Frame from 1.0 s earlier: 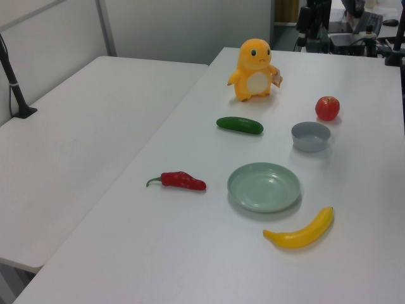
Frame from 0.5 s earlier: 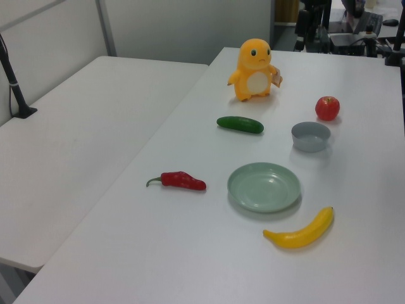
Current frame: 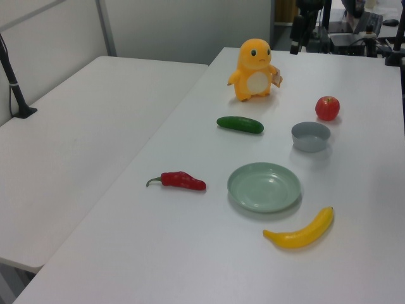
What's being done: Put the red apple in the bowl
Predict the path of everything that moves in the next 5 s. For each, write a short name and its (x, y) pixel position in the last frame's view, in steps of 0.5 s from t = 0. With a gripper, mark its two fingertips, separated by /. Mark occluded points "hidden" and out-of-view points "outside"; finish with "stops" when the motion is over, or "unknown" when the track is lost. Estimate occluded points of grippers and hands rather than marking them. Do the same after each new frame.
red apple: (327, 108) (327, 108) (327, 108) (327, 108) (327, 108) (327, 108) (328, 107) (329, 106) (322, 95) (310, 84) (316, 101)
gripper: (304, 47)/(294, 54) (301, 52)/(292, 60) (309, 63)/(301, 75) (330, 68)/(321, 81) (330, 81)/(322, 95) (332, 90)/(324, 105) (337, 96)/(330, 111) (336, 98)/(332, 110) (330, 88)/(325, 100) (316, 75)/(311, 87) (322, 92)/(321, 104)

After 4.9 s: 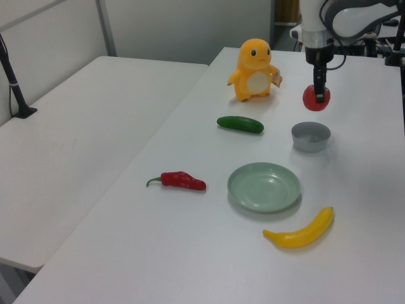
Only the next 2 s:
red apple: (316, 98) (316, 112) (314, 126) (313, 135) (313, 135)
gripper: (321, 89)/(320, 101) (320, 103)/(321, 116) (316, 108)/(316, 124) (308, 87)/(306, 103) (303, 51)/(294, 62)

